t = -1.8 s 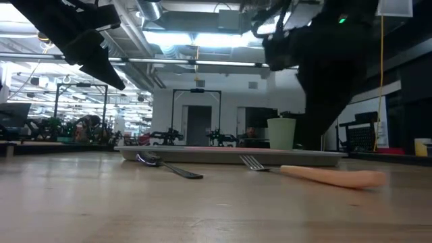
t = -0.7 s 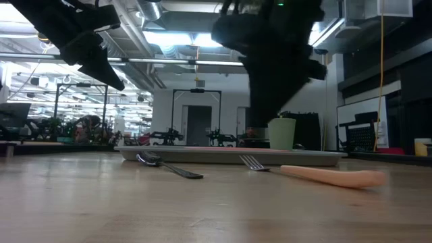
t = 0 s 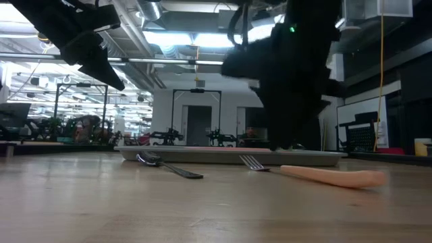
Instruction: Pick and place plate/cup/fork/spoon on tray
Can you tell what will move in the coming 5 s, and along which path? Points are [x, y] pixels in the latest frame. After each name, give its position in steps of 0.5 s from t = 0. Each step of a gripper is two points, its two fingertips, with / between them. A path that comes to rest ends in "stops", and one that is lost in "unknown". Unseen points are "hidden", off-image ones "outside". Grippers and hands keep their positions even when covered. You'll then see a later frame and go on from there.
fork with orange handle: [317, 173] [319, 173] [321, 173] [320, 173] [315, 138] [311, 123] [305, 140] hidden hidden hidden hidden
robot's left gripper: [124, 87]/[124, 87] [125, 87]/[125, 87] [125, 87]/[125, 87] [125, 87]/[125, 87] [125, 87]/[125, 87] [123, 89]/[123, 89] [123, 90]/[123, 90] [121, 91]/[121, 91] [121, 91]/[121, 91] [143, 83]/[143, 83] [210, 131]/[210, 131]
robot's right gripper: [274, 151]/[285, 150] [286, 175]/[298, 171] [288, 180]/[300, 177] [298, 189]/[303, 187] [281, 146]/[285, 146] [297, 108]/[301, 107] [302, 146]/[305, 145] [299, 156]/[308, 154] [286, 147]/[301, 143] [308, 135]/[314, 131] [373, 133]/[357, 126]

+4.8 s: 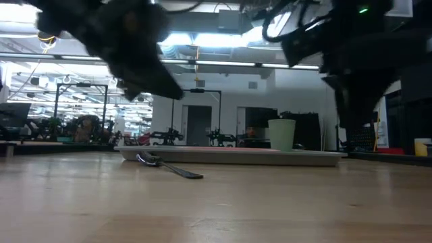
metal spoon: [166, 165] [166, 165] [166, 165] [166, 165] [166, 165] [128, 163] [90, 160] [52, 158] stops
robot's left gripper: [185, 97]/[185, 97] [206, 176]/[206, 176] [143, 144]/[143, 144] [172, 152]/[172, 152] [191, 174]/[191, 174] [118, 164]/[118, 164] [72, 134]/[72, 134] [35, 118]/[35, 118] [44, 125]/[44, 125] [82, 99]/[82, 99] [79, 98]/[78, 98]
robot's right gripper: [355, 135]/[347, 129] [383, 130]/[364, 120] [382, 140]/[365, 128] [374, 139]/[358, 127] [374, 139]/[359, 127] [370, 138]/[355, 126] [364, 137]/[351, 125] [364, 140]/[351, 127] [351, 142]/[343, 131] [311, 121]/[312, 114] [302, 117]/[303, 110]

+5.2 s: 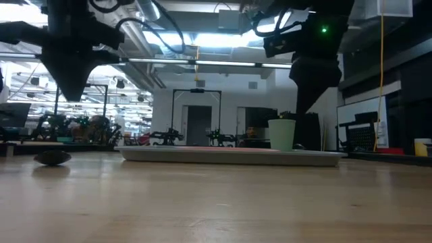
metal spoon: [52, 158] [52, 158] [52, 158] [56, 158] [73, 131] [134, 116] [155, 128] hidden hidden hidden hidden
robot's left gripper: [76, 102]/[71, 102] [66, 132]/[56, 133] [59, 157]/[46, 159] [53, 168]/[45, 168] [53, 144]/[52, 144] [156, 111]/[156, 111] [161, 123]/[161, 123] [157, 150]/[158, 150] [157, 147]/[162, 147] [176, 88]/[178, 86] [172, 67]/[174, 65]
robot's right gripper: [299, 115]/[300, 108] [297, 115]/[299, 108] [297, 115]/[299, 108] [299, 115]/[301, 108] [300, 116]/[300, 107] [314, 127]/[311, 117] [319, 133]/[314, 122] [336, 139]/[330, 130] [330, 140]/[324, 130] [351, 121]/[342, 110] [321, 82]/[325, 77]

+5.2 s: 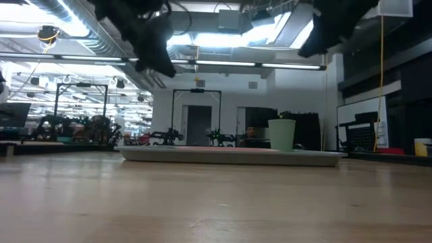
robot's left gripper: [174, 77]/[175, 75] [171, 87]/[172, 85] [170, 88]/[171, 86] stops
robot's right gripper: [301, 55]/[306, 57] [280, 54]/[279, 60] [281, 96]/[284, 97] [311, 140]/[312, 137] [316, 151]/[316, 147] [318, 152]/[317, 148] [319, 152]/[319, 152] [319, 152]/[319, 152] [322, 161]/[322, 161] [317, 161]/[316, 161] [312, 123]/[312, 123]

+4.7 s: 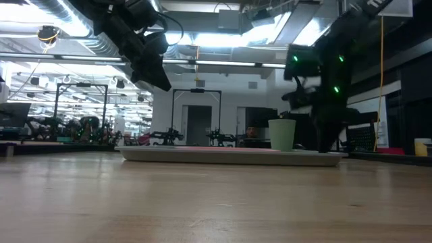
robot's left gripper: [169, 90]/[170, 89] [165, 89]/[166, 86] [149, 73]/[148, 70] [132, 71]/[131, 68] [122, 61]/[121, 58] [117, 63]/[115, 60] [117, 69]/[116, 67] stops
robot's right gripper: [321, 157]/[321, 157] [314, 111]/[314, 111] [326, 68]/[325, 68] [329, 46]/[329, 47] [353, 38]/[352, 38] [355, 52]/[354, 52] [350, 61]/[350, 62] [341, 49]/[341, 49] [340, 60]/[340, 60] [339, 65]/[339, 66] [338, 72]/[338, 72]

